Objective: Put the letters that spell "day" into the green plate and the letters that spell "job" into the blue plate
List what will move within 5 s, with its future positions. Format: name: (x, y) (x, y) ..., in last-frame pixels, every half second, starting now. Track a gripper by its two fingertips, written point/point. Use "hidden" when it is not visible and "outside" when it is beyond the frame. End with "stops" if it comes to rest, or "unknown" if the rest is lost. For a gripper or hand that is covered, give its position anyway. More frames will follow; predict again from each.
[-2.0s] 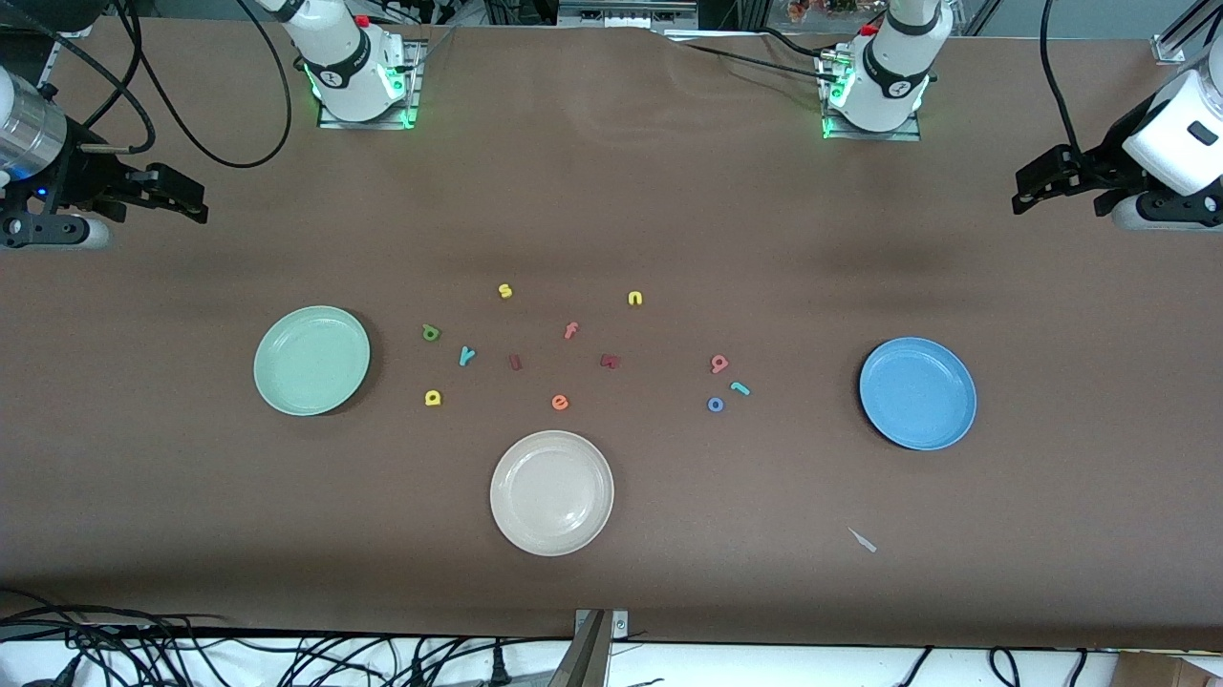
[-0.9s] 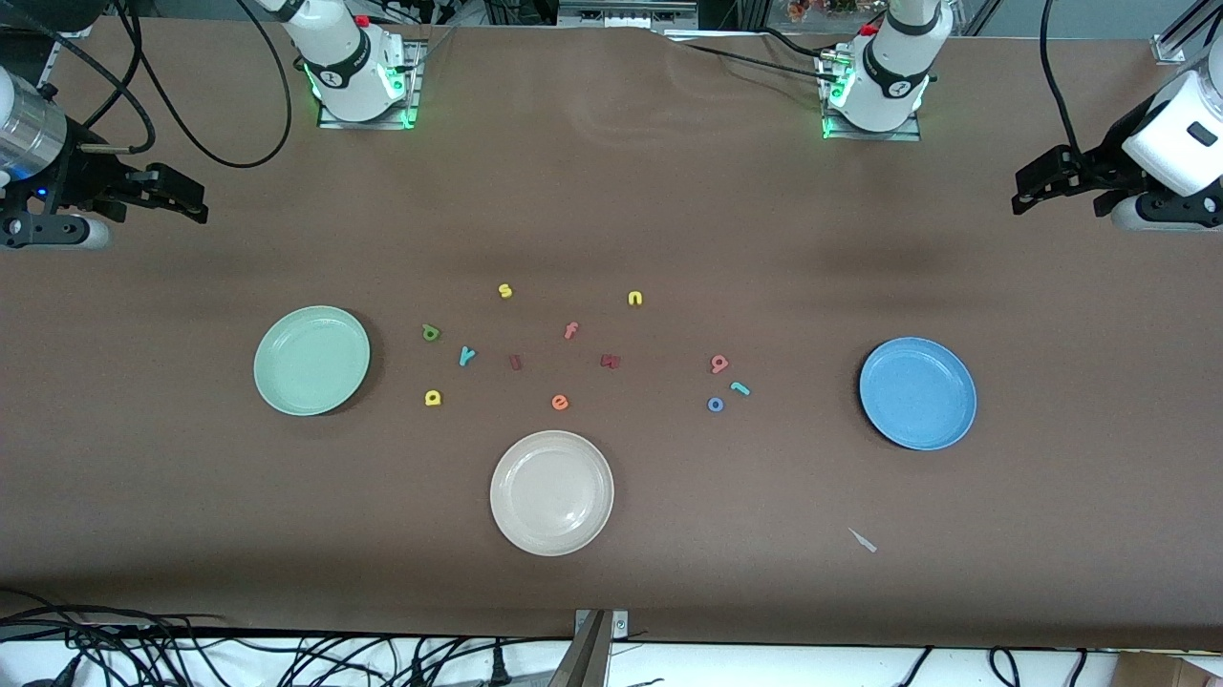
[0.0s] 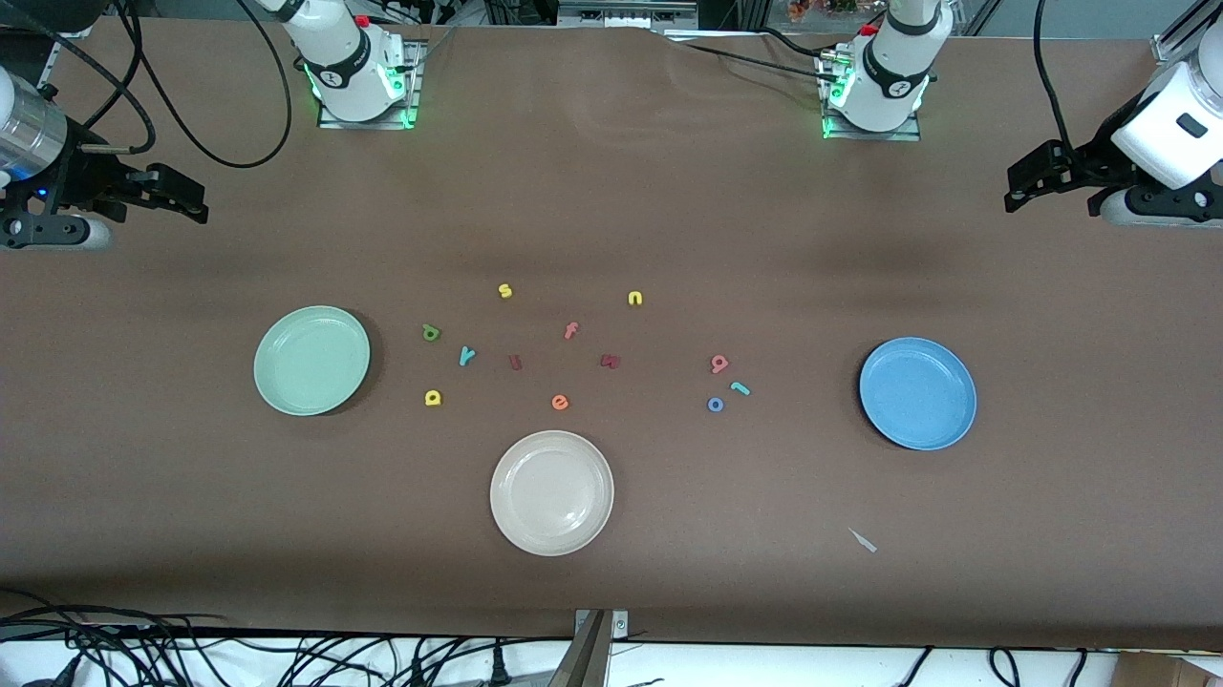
robot's right gripper: (128, 216)/(202, 217) (130, 217)/(204, 218) (146, 226)/(219, 225) (174, 234)/(244, 232) (183, 234)/(252, 231) (204, 242)/(271, 239) (246, 251)/(311, 248) (317, 267)/(378, 269) (388, 286)/(443, 296) (425, 307)/(474, 323) (435, 318)/(482, 336)

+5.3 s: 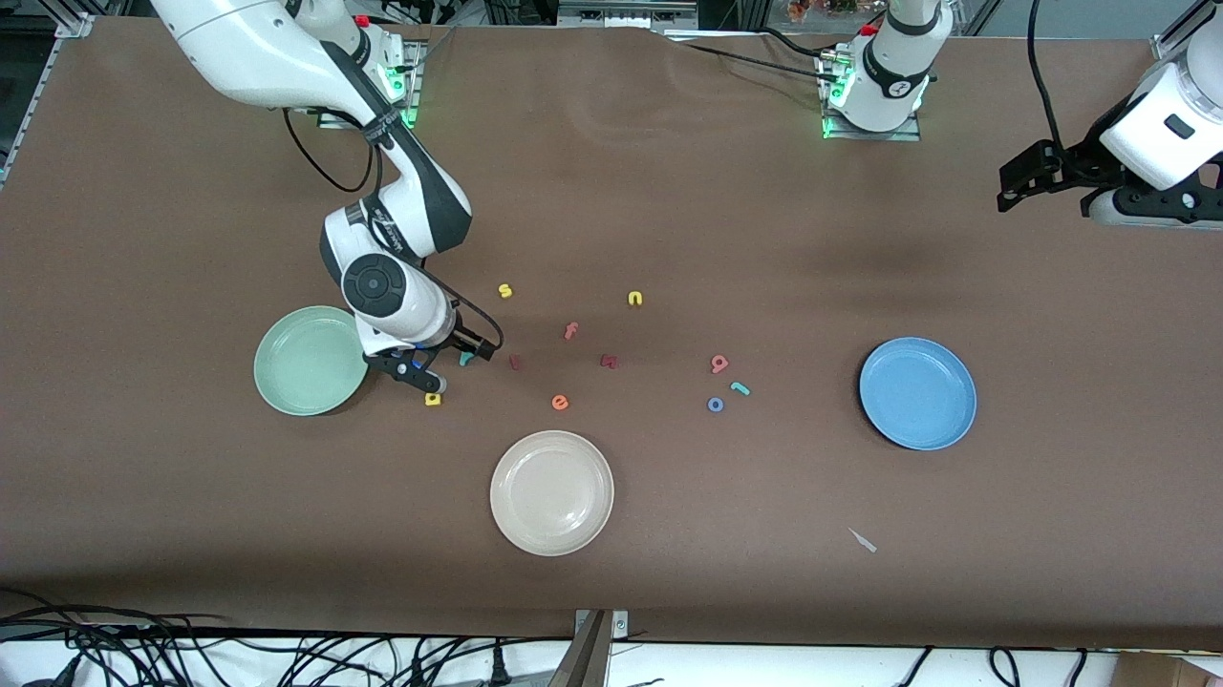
robot's left gripper: (1002, 203)/(1079, 208) (997, 204)/(1073, 206) (999, 204)/(1075, 206) (999, 204)/(1075, 206) (998, 204)/(1074, 206) (989, 202)/(1065, 206) (989, 202)/(1065, 206) (988, 205)/(1065, 208) (918, 245)/(988, 256) (802, 295)/(862, 310) (752, 319)/(804, 333)
robot's right gripper: (436, 329)/(481, 350) (443, 342)/(485, 364) (446, 344)/(485, 365) (453, 350)/(483, 366) (458, 353)/(479, 364) (461, 355)/(476, 362) (463, 356)/(474, 362) (464, 359)/(475, 365) (458, 362)/(470, 368) (422, 363)/(435, 367) (352, 366)/(366, 368)

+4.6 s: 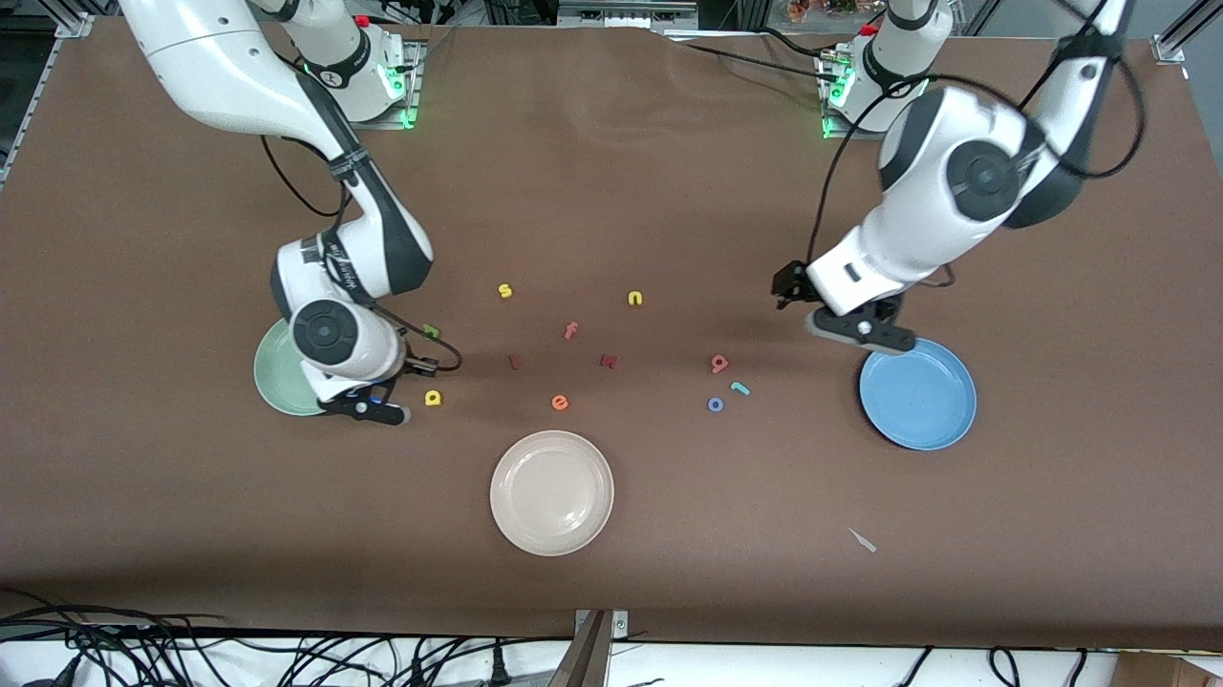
robot's left gripper: (781, 302)/(839, 318) (751, 328)/(802, 341) (736, 363)/(785, 376) (721, 378)/(767, 390) (722, 380)/(765, 392) (718, 378)/(753, 389) (723, 381)/(752, 389) (727, 383)/(750, 390) (730, 385)/(749, 391) (786, 397)/(806, 402) (904, 370)/(924, 376)
robot's right gripper: (401, 364)/(415, 368) (342, 367)/(356, 368) (314, 357)/(331, 355) (315, 352)/(360, 350) (363, 335)/(413, 341) (388, 332)/(435, 340) (400, 331)/(445, 338) (410, 330)/(447, 336) (415, 331)/(443, 335) stops

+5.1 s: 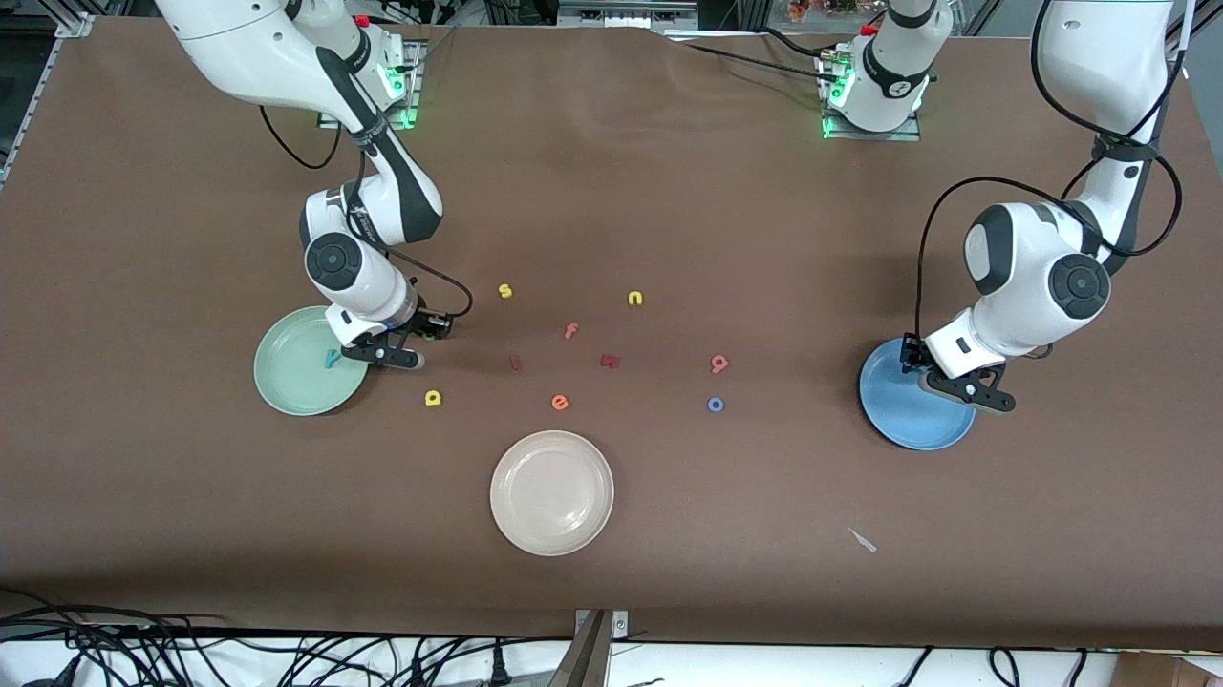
green letter d: (430, 332) (430, 332) hidden (329, 374) (329, 377) hidden hidden hidden hidden hidden hidden
red letter b: (719, 363) (719, 363) (719, 363) hidden hidden hidden hidden hidden (885, 382) (907, 376) (915, 374)
robot's left gripper: (905, 368)/(926, 375) (860, 360)/(906, 379) (734, 338)/(778, 355) (699, 343)/(740, 358) (699, 349)/(735, 364) (705, 354)/(729, 364) (711, 363)/(726, 369) (781, 388)/(797, 393) (891, 374)/(907, 380) (933, 369)/(952, 378) (880, 360)/(924, 387)
robot's right gripper: (421, 332)/(438, 335) (424, 332)/(441, 335) (399, 339)/(418, 341) (332, 355)/(351, 353) (301, 370)/(347, 364) (347, 371)/(400, 366) (387, 386)/(439, 387) (404, 396)/(454, 398) (411, 397)/(456, 398) stops

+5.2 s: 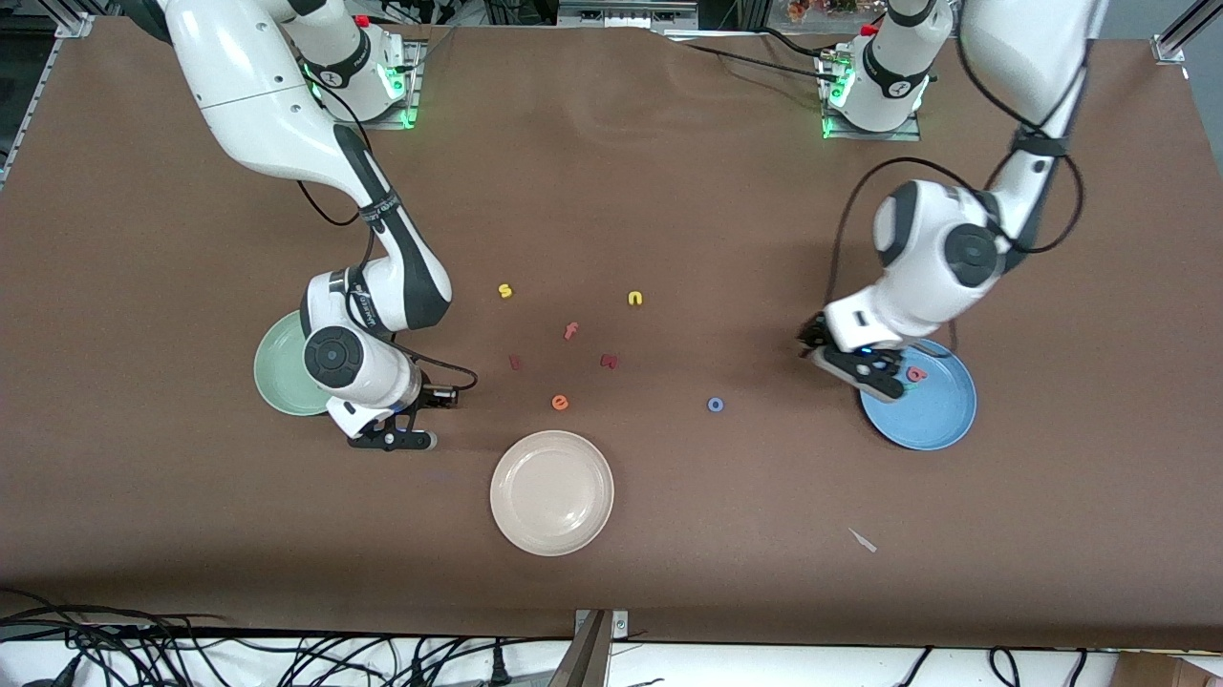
blue letter o: (715, 405) (715, 405) hidden hidden hidden hidden hidden hidden (879, 378) stops
robot's left gripper: (808, 354)/(853, 379) (729, 361)/(775, 383) (706, 387)/(750, 404) (692, 392)/(729, 408) (704, 403)/(717, 409) (755, 416)/(769, 422) (861, 385)/(875, 391) (876, 376)/(892, 383) (872, 365)/(915, 384) (937, 321)/(994, 344) (1003, 185)/(1078, 213)
robot's right gripper: (420, 403)/(447, 403) (422, 403)/(445, 404) (425, 404)/(442, 404) (426, 404)/(441, 405) (405, 394)/(420, 393) (332, 370)/(348, 367) (322, 352)/(338, 349) (290, 346)/(344, 336) (275, 314)/(334, 304) (229, 278)/(296, 268) (169, 248)/(244, 236)

